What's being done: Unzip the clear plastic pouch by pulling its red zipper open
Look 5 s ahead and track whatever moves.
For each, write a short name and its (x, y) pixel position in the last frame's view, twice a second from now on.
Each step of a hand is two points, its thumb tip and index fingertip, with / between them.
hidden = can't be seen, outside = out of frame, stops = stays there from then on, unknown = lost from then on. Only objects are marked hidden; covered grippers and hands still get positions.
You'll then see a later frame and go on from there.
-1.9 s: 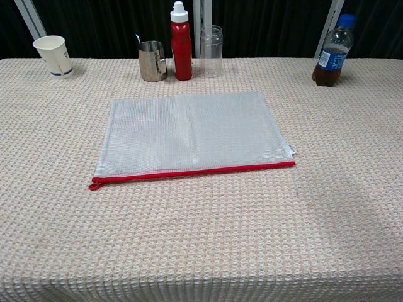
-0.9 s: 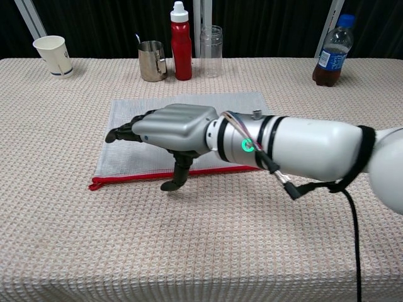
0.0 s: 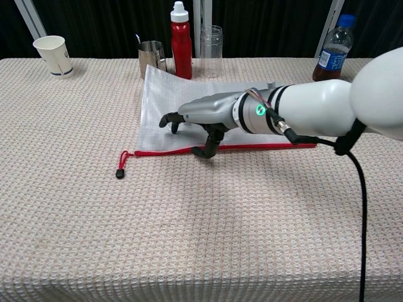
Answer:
clear mesh pouch with red zipper: (220, 115) (264, 122) (264, 122) (264, 122) (264, 122) (264, 122) (264, 122) (263, 123) (252, 124) (230, 122) (223, 121)
left robot hand: outside outside outside outside outside outside outside outside outside (19, 126)/(35, 81) (102, 128)/(127, 81)
right robot hand: (192, 150)/(161, 125) (258, 166)/(215, 128) (216, 187)/(168, 147) (208, 205)/(157, 165) (207, 207)/(169, 182) (201, 205)/(182, 196) (195, 204)/(188, 201) (188, 199)/(184, 198) (167, 167)/(163, 167) (130, 107)/(126, 107) (101, 80)/(95, 78)

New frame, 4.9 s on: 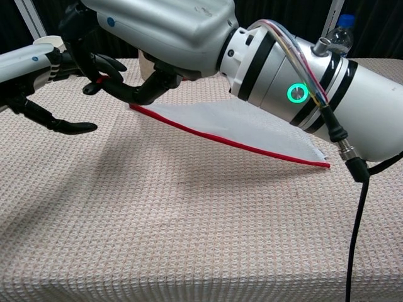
clear mesh pouch with red zipper: (224, 121) (219, 121) (215, 121) (210, 122) (202, 122) (193, 119) (186, 115) (174, 108) (170, 110) (172, 124) (175, 137)
left robot hand: (96, 127)/(122, 80) (124, 131)/(145, 85) (140, 126)/(154, 104) (148, 123)/(150, 111) (139, 116)/(135, 109) (124, 105)/(119, 101) (113, 87)/(107, 87) (96, 79)/(90, 80) (87, 92)/(81, 88) (78, 117)/(83, 97) (67, 133)/(86, 94)
right robot hand: (103, 82)/(97, 80) (95, 71)/(89, 69) (93, 65)/(86, 63) (86, 64)/(81, 63) (114, 79)/(109, 78) (143, 94)/(136, 93) (164, 101)/(158, 100) (229, 122)/(223, 120) (293, 142)/(287, 140) (342, 146)/(323, 114) (366, 140)/(328, 64)

